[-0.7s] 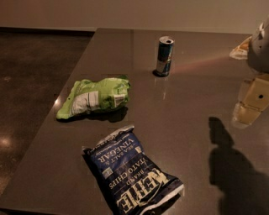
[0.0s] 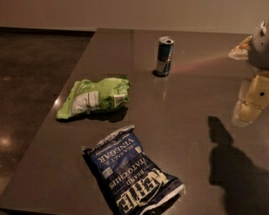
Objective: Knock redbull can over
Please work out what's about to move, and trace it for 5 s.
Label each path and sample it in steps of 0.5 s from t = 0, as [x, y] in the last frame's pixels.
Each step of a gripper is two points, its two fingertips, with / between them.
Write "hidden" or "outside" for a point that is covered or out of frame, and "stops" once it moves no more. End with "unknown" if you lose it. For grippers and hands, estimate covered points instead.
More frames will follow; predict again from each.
blue and silver Red Bull can: [165, 57] [165, 57] [165, 57] [165, 57] [165, 57] [165, 57] [165, 57] [165, 57] [165, 57] [166, 57] [171, 57]
robot gripper with yellow fingers: [239, 123]/[229, 55] [214, 111]/[212, 58] [189, 99]/[194, 61] [171, 88]/[180, 61] [164, 80]/[175, 57] [159, 72]/[172, 52] [153, 66]/[168, 47] [149, 61]/[165, 45] [149, 56]/[163, 45] [154, 52]/[163, 45] [161, 50]/[167, 45]

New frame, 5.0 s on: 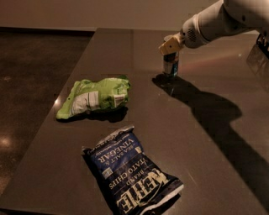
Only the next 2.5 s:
blue and silver Red Bull can: [171, 57] [172, 60] [173, 70] [172, 82] [168, 91] [168, 95]
robot gripper with yellow fingers: [161, 50]/[167, 45] [161, 56]/[167, 48] [162, 69]/[165, 58] [162, 86]/[163, 72] [160, 99]/[159, 83] [159, 107]/[158, 90]

